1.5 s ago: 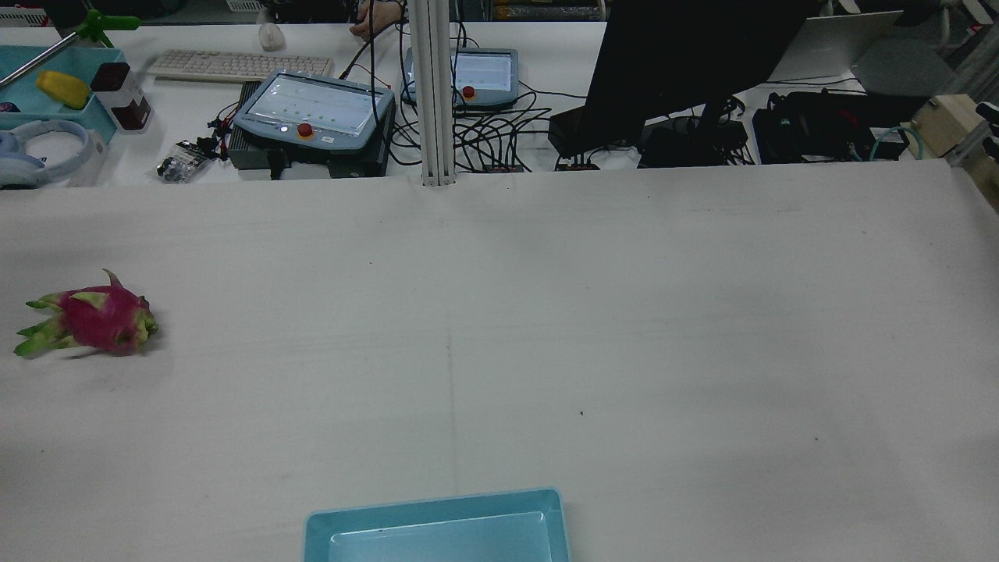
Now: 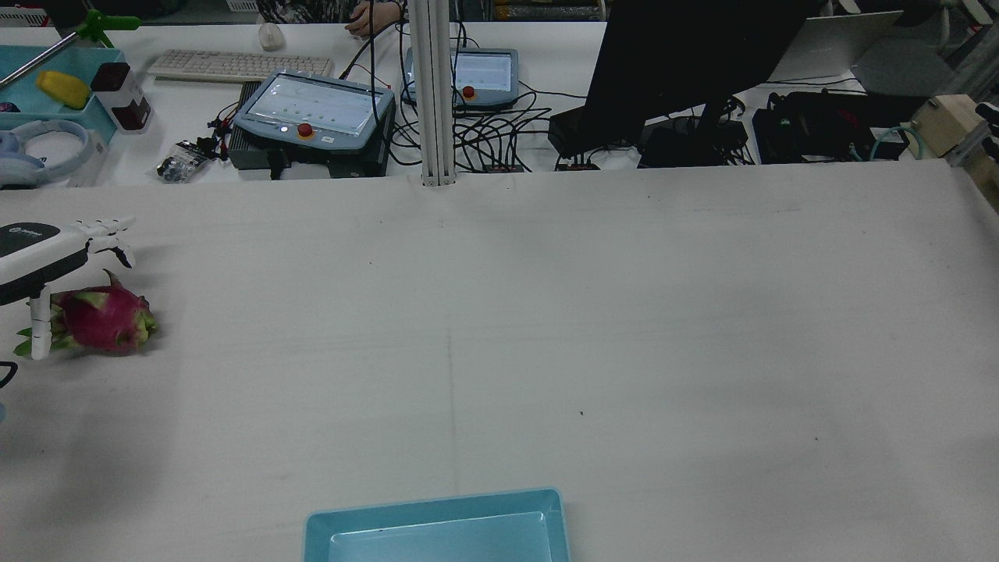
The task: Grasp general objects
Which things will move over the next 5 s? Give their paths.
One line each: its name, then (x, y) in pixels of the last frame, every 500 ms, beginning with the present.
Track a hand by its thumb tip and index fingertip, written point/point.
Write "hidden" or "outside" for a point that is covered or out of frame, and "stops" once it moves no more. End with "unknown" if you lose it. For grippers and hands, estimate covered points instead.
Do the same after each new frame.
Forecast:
pink dragon fruit: (98, 318) (98, 318) (98, 318) (97, 318) (96, 318) (106, 316) (122, 313) (152, 310) (217, 320) (305, 369) (409, 442)
white and black robot hand: (39, 357)/(131, 265) (49, 364)/(137, 274) (64, 379)/(147, 290) (65, 383)/(144, 295) (59, 379)/(134, 291) (61, 371)/(143, 287) (65, 362)/(160, 281) (85, 359)/(189, 281) (145, 376)/(250, 298) (226, 423)/(342, 345) (318, 491)/(452, 418)

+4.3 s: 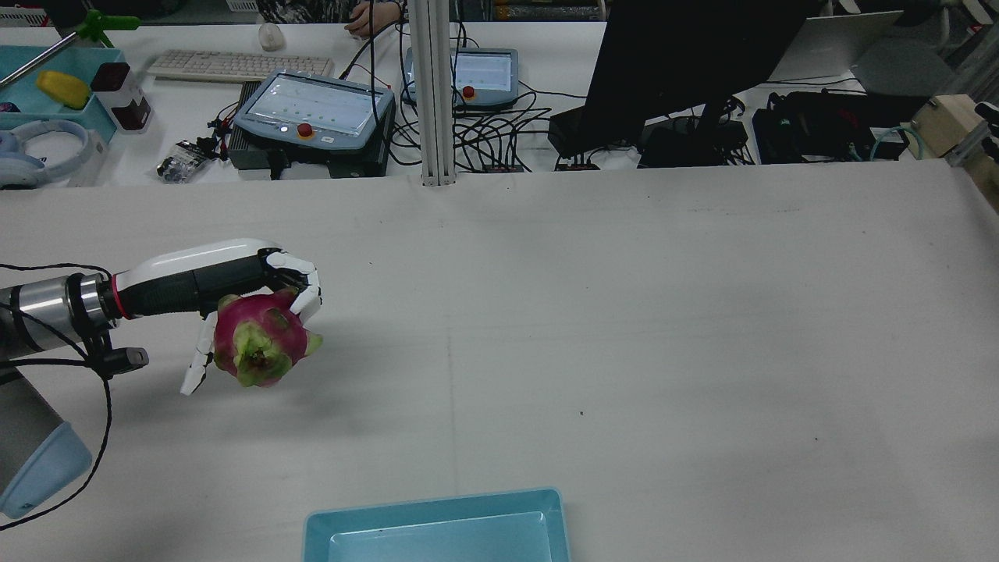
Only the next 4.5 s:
pink dragon fruit: (261, 337) (365, 410) (436, 488) (440, 551) (452, 560) (475, 560) (498, 559) stops
white and black robot hand: (186, 393)/(295, 314) (278, 462)/(404, 387) (341, 526)/(480, 469) (346, 560)/(485, 544) (353, 560)/(486, 554) (357, 560)/(488, 535) (357, 556)/(485, 509) (289, 416)/(378, 343) (191, 293)/(250, 207) (95, 258)/(123, 167)

